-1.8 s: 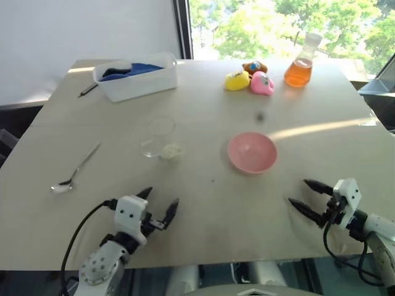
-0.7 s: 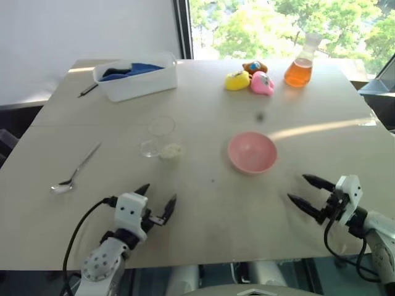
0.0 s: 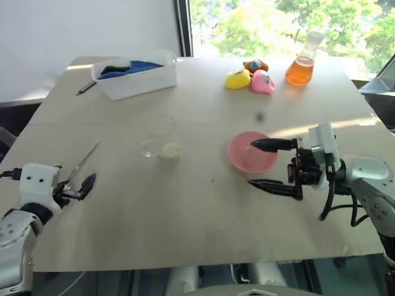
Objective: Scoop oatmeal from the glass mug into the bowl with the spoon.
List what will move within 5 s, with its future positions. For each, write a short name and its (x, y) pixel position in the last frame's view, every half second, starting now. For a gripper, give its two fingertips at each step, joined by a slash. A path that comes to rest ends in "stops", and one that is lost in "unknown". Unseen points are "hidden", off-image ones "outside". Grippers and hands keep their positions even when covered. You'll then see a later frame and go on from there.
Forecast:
metal spoon: (75, 171) (75, 171) (73, 171) (69, 101) (160, 61) (228, 76) (235, 79) (242, 77) (251, 80) (257, 85) (256, 90)
left gripper: (61, 166)/(96, 173) (62, 166)/(90, 174) (70, 168)/(80, 171) (69, 102)/(73, 105) (155, 65)/(159, 69) (221, 78)/(224, 84) (227, 81)/(230, 86) (205, 61)/(218, 78) (154, 93)/(177, 107) (106, 152)/(132, 152) (119, 144)/(141, 147)
right gripper: (251, 144)/(248, 181) (249, 133)/(244, 171) (252, 128)/(244, 163) (255, 115)/(244, 145) (255, 74)/(240, 89) (252, 48)/(236, 51) (249, 45)/(240, 47) (255, 46)/(251, 48) (265, 50)/(263, 52) (272, 57)/(269, 59) (270, 62)/(268, 65)

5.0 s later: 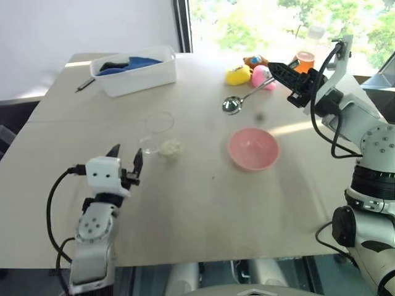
metal spoon: (256, 90) (259, 88) (257, 88) (240, 90) (222, 104) (216, 124) (216, 127) (224, 125) (239, 117) (251, 106) (273, 103)
clear glass mug: (164, 134) (164, 134) (158, 141) (182, 134) (203, 129) (210, 131) (212, 132) (214, 132) (217, 131) (219, 131) (215, 130)
spoonful of oatmeal: (170, 147) (170, 147) (165, 155) (185, 147) (202, 142) (207, 145) (208, 146) (211, 141) (217, 133) (228, 118) (248, 114)
left gripper: (119, 144)/(141, 147) (130, 134)/(145, 138) (137, 130)/(141, 136) (163, 119)/(167, 124) (187, 110)/(190, 115) (196, 111)/(198, 117) (197, 112)/(199, 117) (200, 111)/(201, 117) (203, 111)/(204, 117) (206, 109)/(207, 115) (201, 109)/(203, 114)
right gripper: (270, 62)/(268, 65) (273, 61)/(270, 63) (272, 61)/(269, 63) (248, 63)/(245, 65) (224, 78)/(221, 81) (215, 102)/(213, 105) (216, 105)/(213, 107) (227, 102)/(224, 105) (246, 93)/(244, 96) (264, 81)/(261, 83) (288, 79)/(285, 81)

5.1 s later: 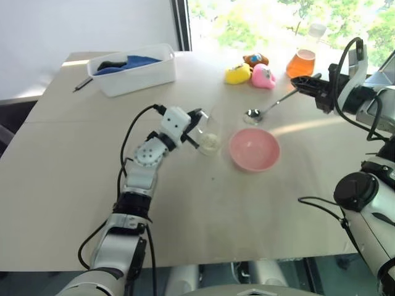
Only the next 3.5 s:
metal spoon: (278, 102) (274, 113) (278, 112) (244, 96) (219, 129) (212, 132) stops
clear glass mug: (214, 129) (214, 129) (214, 129) (213, 130) (210, 132) (206, 135) stops
spoonful of oatmeal: (252, 114) (250, 137) (248, 155) stops
left gripper: (200, 109)/(202, 114) (200, 109)/(201, 114) (199, 109)/(201, 115) (198, 111)/(200, 117) (194, 115)/(196, 120) (187, 123)/(195, 130) (177, 129)/(191, 139) (169, 147)/(186, 157)
right gripper: (293, 79)/(291, 81) (283, 90)/(280, 93) (285, 91)/(282, 92) (258, 68)/(256, 70) (244, 76)/(235, 80) (263, 61)/(257, 63) (282, 81)/(269, 84) (297, 114)/(280, 122)

